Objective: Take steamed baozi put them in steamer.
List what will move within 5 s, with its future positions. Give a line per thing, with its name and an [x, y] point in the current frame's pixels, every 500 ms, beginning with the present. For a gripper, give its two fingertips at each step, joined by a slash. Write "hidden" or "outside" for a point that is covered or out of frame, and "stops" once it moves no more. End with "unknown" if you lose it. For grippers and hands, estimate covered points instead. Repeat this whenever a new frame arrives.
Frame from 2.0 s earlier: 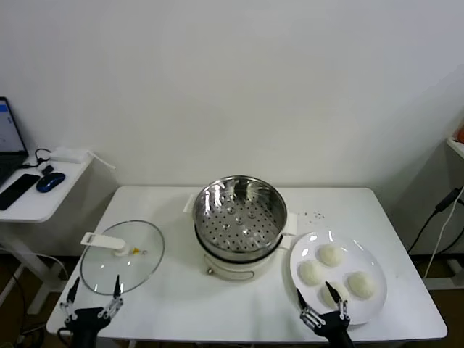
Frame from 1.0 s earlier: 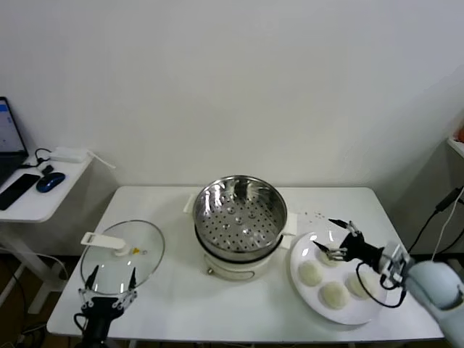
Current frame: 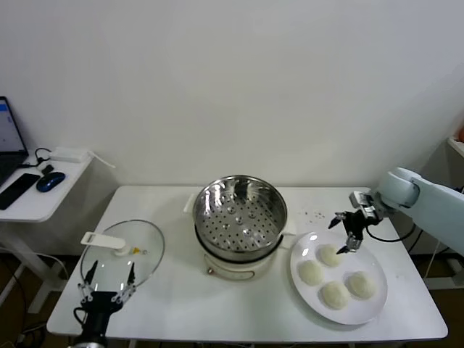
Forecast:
white baozi: [331, 254] [331, 254] [331, 254] [330, 254] [329, 252] [320, 220] [293, 210] [265, 201] [238, 191] [238, 196] [238, 199]
robot's left gripper: [96, 255]/[132, 257] [95, 253]/[131, 255] [94, 253]/[130, 254] [93, 254]/[129, 255] [92, 255]/[128, 256] [90, 255]/[127, 255] [88, 256]/[125, 255] [83, 255]/[121, 254] stops
robot's right gripper: [332, 229]/[339, 254] [333, 237]/[342, 262] [327, 242]/[335, 267] [328, 245]/[334, 265] [326, 241]/[332, 259] [312, 205]/[323, 224] [274, 176]/[292, 193] [240, 180]/[260, 189] [228, 188]/[248, 193] [229, 195]/[249, 198] [227, 198]/[249, 200]

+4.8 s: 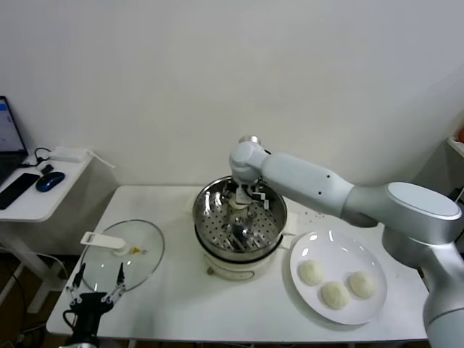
white baozi: [311, 272] [311, 272] [311, 272] [311, 272] [311, 272] [311, 272] [311, 271] [310, 271] [309, 259] [307, 240] [285, 217]
robot's right gripper: [229, 197]/[248, 200] [227, 193]/[252, 196] [253, 178]/[278, 190] [309, 189]/[323, 214] [324, 231]/[331, 258] [317, 252]/[323, 278] [309, 259]/[314, 285] [309, 261]/[314, 283] [309, 258]/[313, 278] [309, 235]/[314, 255] [283, 205]/[289, 226]

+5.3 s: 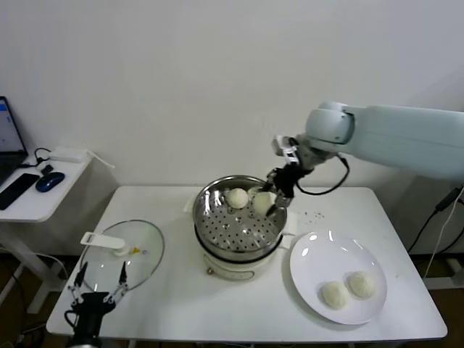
white baozi: [264, 203] [232, 208] [221, 213] [215, 217] stops
robot's left gripper: [86, 256]/[123, 255] [81, 260]/[119, 259] [80, 264]/[118, 262] [80, 265]/[118, 263] [79, 265]/[118, 263] [82, 263]/[120, 261] [83, 264]/[120, 262] [83, 266]/[120, 264] stops
robot's right gripper: [260, 194]/[265, 215] [227, 200]/[231, 218] [217, 207]/[220, 224] [215, 208]/[218, 227] [220, 201]/[226, 224] [270, 193]/[281, 218] [319, 224]/[332, 251] [334, 260]/[346, 289] [336, 276]/[347, 305] [332, 279]/[343, 308] [332, 283]/[341, 308]

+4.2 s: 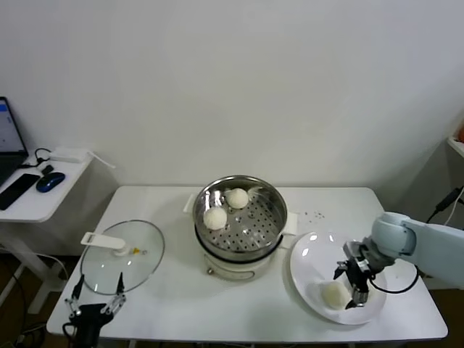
white baozi: [335, 294] [335, 293] [334, 292] [332, 284] [321, 246] [287, 219] [257, 217] [244, 234] [240, 241] stops
robot's right gripper: [335, 278]/[346, 308] [331, 280]/[342, 309] [332, 283]/[342, 308] [331, 278]/[340, 301] [317, 241]/[331, 263] [276, 210]/[298, 225] [244, 212]/[269, 215] [230, 232]/[254, 230] [228, 240]/[251, 238] [226, 242]/[254, 239] [229, 233]/[259, 232]

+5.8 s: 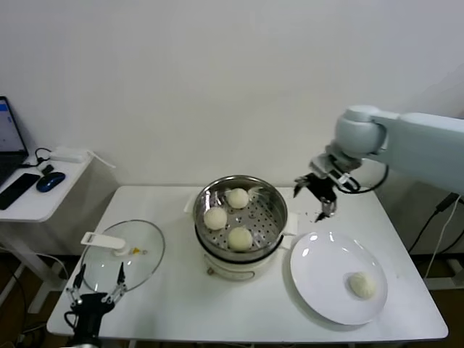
white baozi: [362, 284] [362, 284] [362, 284] [361, 284] [361, 283] [358, 278] [343, 250] [317, 209] [285, 196] [268, 203] [265, 215]
robot's left gripper: [83, 259]/[120, 257] [86, 258]/[123, 257] [88, 261]/[125, 260] [89, 263]/[125, 261] [89, 262]/[125, 260] [88, 261]/[124, 259] [88, 258]/[124, 256] [92, 254]/[128, 252] [98, 246]/[134, 245] [95, 249]/[131, 248] [96, 251]/[132, 249]
robot's right gripper: [294, 197]/[314, 222] [346, 227]/[359, 255] [360, 259]/[370, 287] [359, 268]/[369, 296] [359, 271]/[368, 298] [356, 273]/[363, 293] [342, 246]/[348, 266] [319, 202]/[324, 221] [284, 186]/[289, 204] [266, 195]/[271, 212] [264, 208]/[269, 224]

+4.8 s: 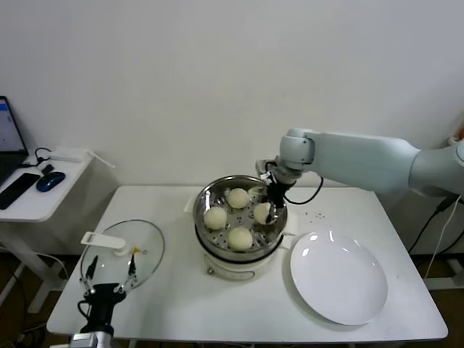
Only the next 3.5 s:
robot's right gripper: [264, 204]/[268, 221] [264, 210]/[269, 227] [262, 205]/[268, 229] [262, 189]/[268, 214] [266, 171]/[265, 199] [278, 160]/[263, 185] [309, 187]/[284, 201] [316, 226]/[290, 235]

